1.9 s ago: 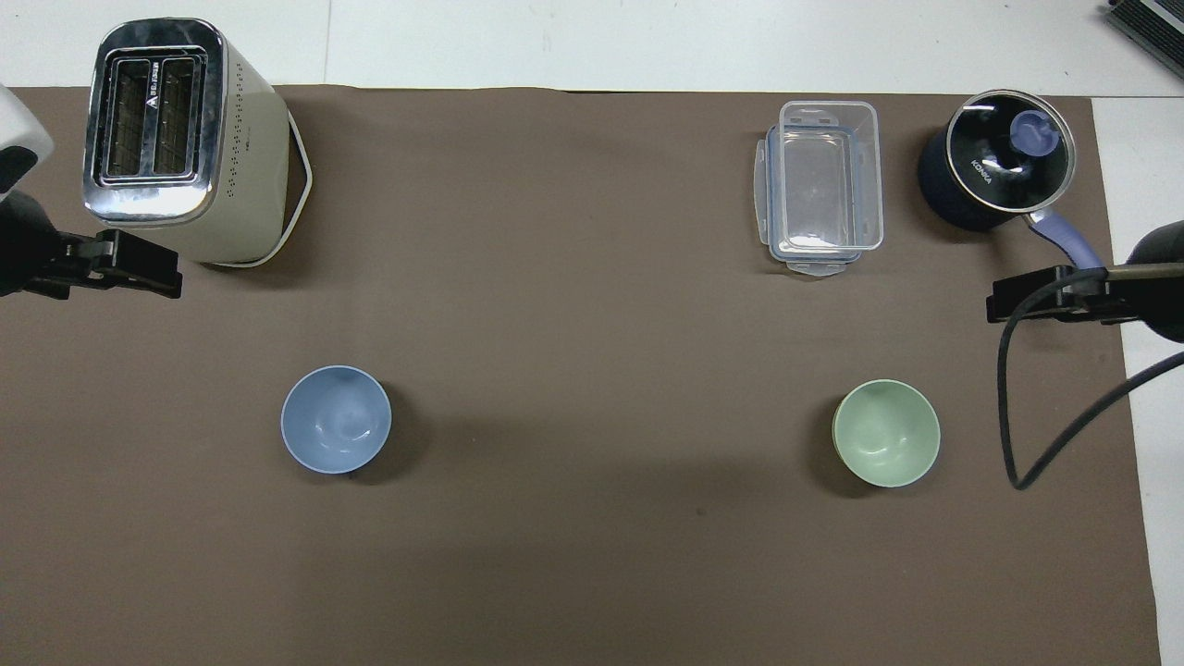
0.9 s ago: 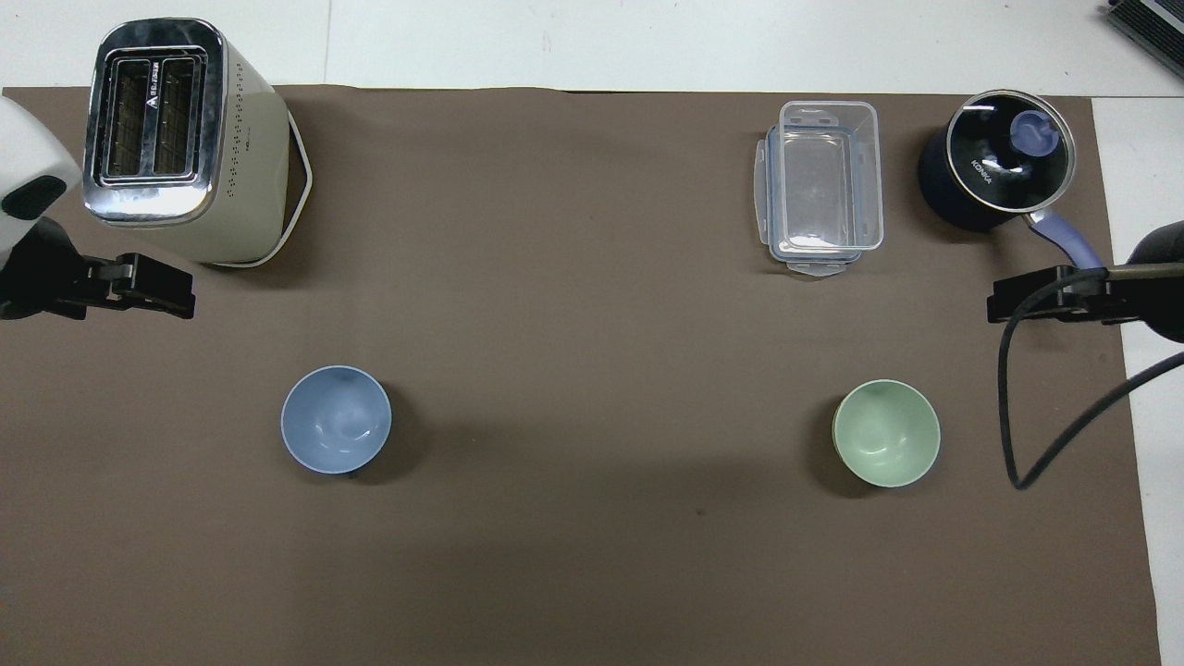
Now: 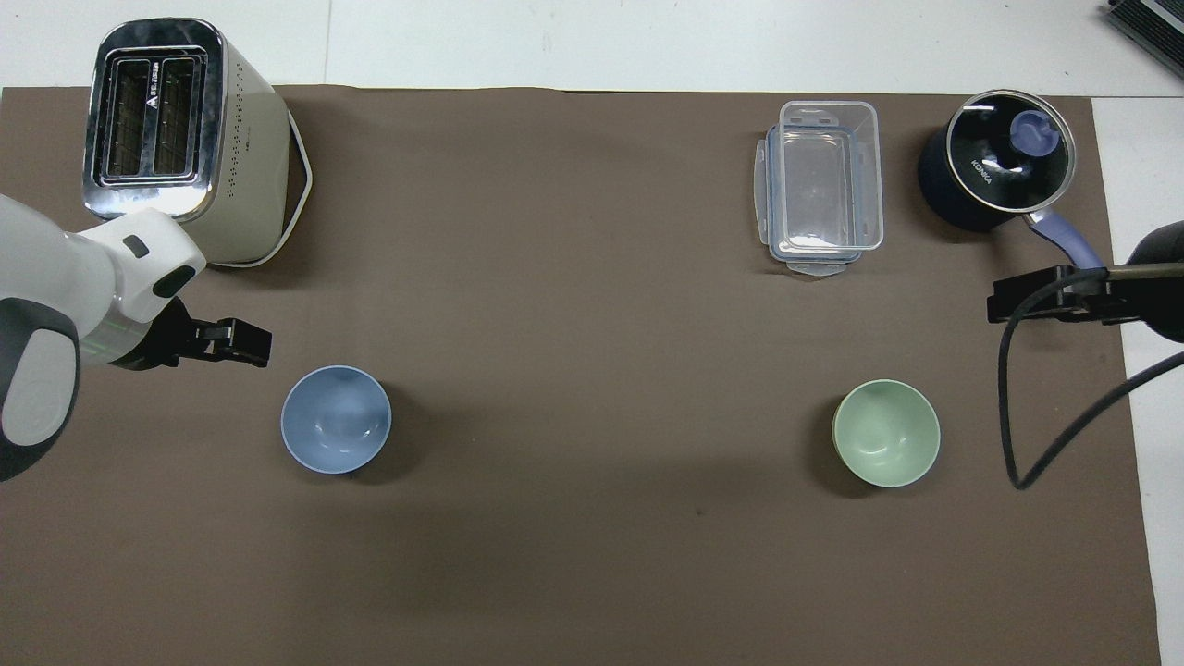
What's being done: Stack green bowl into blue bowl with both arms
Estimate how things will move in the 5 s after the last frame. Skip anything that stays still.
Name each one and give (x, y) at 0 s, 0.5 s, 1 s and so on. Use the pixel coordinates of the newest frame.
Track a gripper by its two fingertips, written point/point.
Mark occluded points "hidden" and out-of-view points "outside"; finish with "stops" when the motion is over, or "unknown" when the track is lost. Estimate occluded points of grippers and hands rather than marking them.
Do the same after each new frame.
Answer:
blue bowl: (337, 420) (337, 420) (338, 420) (347, 420) (364, 414) (360, 399) (354, 379) (438, 410) (536, 454) (586, 478) (587, 481)
robot's left gripper: (258, 354)/(175, 354) (305, 382)/(231, 383) (333, 404)/(264, 405) (331, 411)/(294, 411) (317, 412)/(314, 412) (311, 397)/(308, 397) (296, 374)/(293, 374) (385, 399)/(382, 398) (488, 442)/(485, 441) (535, 468)/(532, 467) (542, 472)/(535, 472)

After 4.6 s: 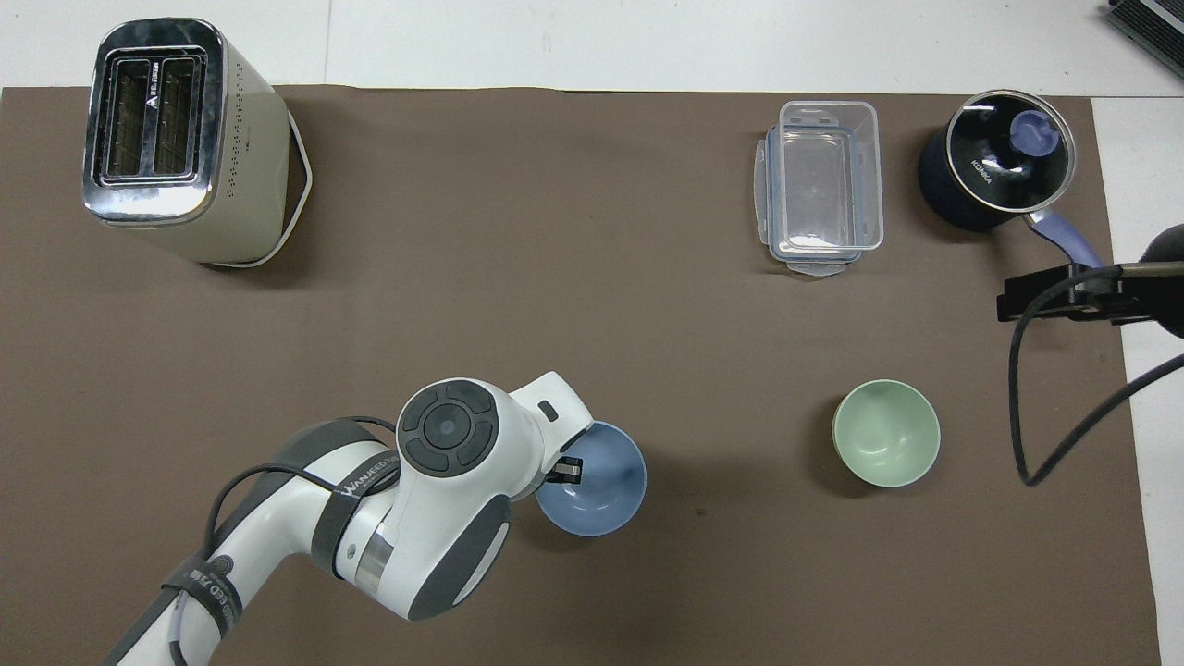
robot's left gripper: (540, 468)/(537, 468) (543, 472)/(534, 471) (548, 441)/(486, 440) (465, 364)/(388, 376) (328, 292)/(246, 306) (216, 290)/(121, 296) (170, 300)/(67, 306) stops
robot's right gripper: (1115, 311)/(1006, 308) (1115, 311)/(1006, 308) (1115, 311)/(1006, 308) (1115, 311)/(1006, 308) (1115, 311)/(1006, 308) (1115, 311)/(1006, 308) (1115, 311)/(1006, 308) (1115, 311)/(1006, 308) (1115, 311)/(1006, 308) (1097, 338)/(995, 334) (1023, 383)/(941, 381)

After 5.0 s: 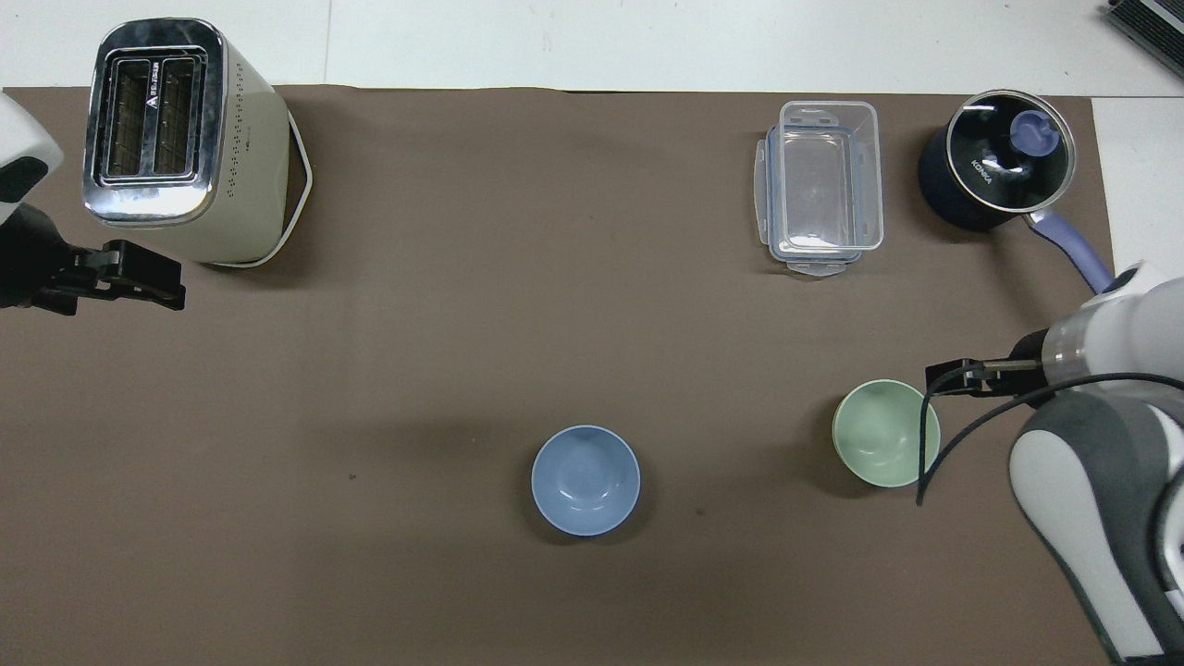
green bowl: (886, 433) (886, 433) (886, 433) (881, 433) (868, 437) (732, 471) (636, 484) (594, 493) (585, 491) (580, 485) (581, 481)
robot's right gripper: (1015, 388)/(934, 386) (974, 430)/(904, 427) (953, 438)/(901, 436) (932, 437)/(916, 437) (927, 438)/(924, 438) (790, 467)/(787, 467) (686, 485)/(683, 486) (649, 489)/(646, 489) (639, 488)/(636, 488) (633, 481)/(630, 481) (635, 479)/(631, 479)

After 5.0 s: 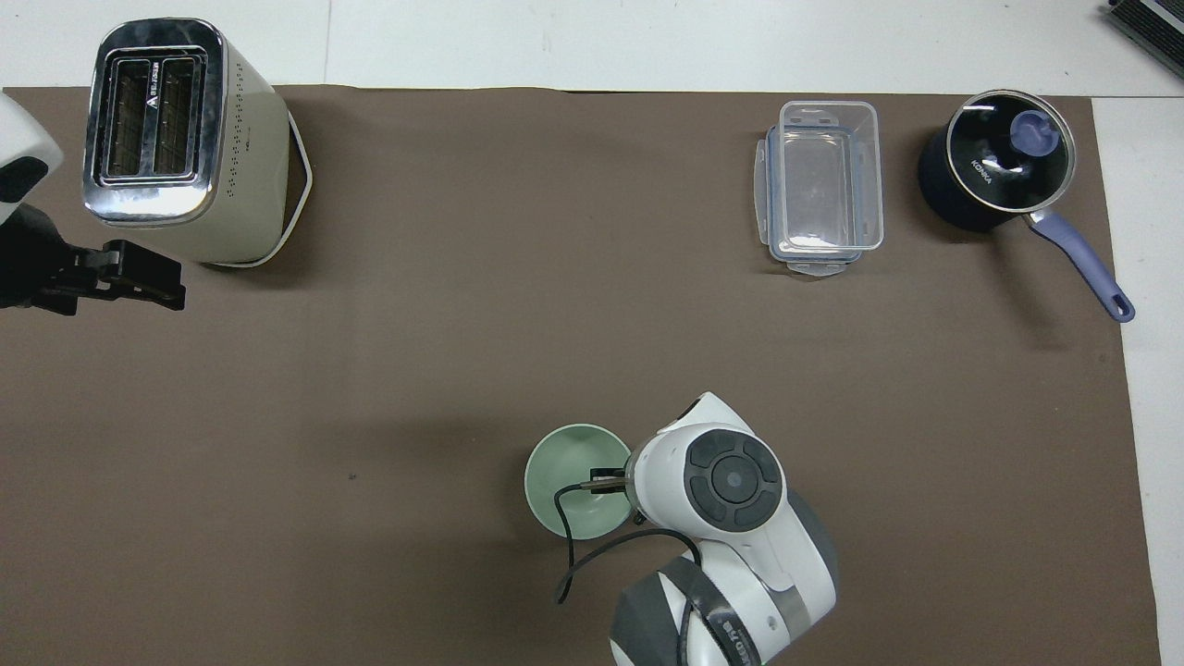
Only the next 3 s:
robot's right gripper: (635, 478)/(632, 478) (647, 476)/(623, 477) (729, 446)/(672, 448) (956, 362)/(866, 367) (1050, 300)/(942, 306) (1103, 301)/(989, 300) (1116, 307)/(1002, 303)

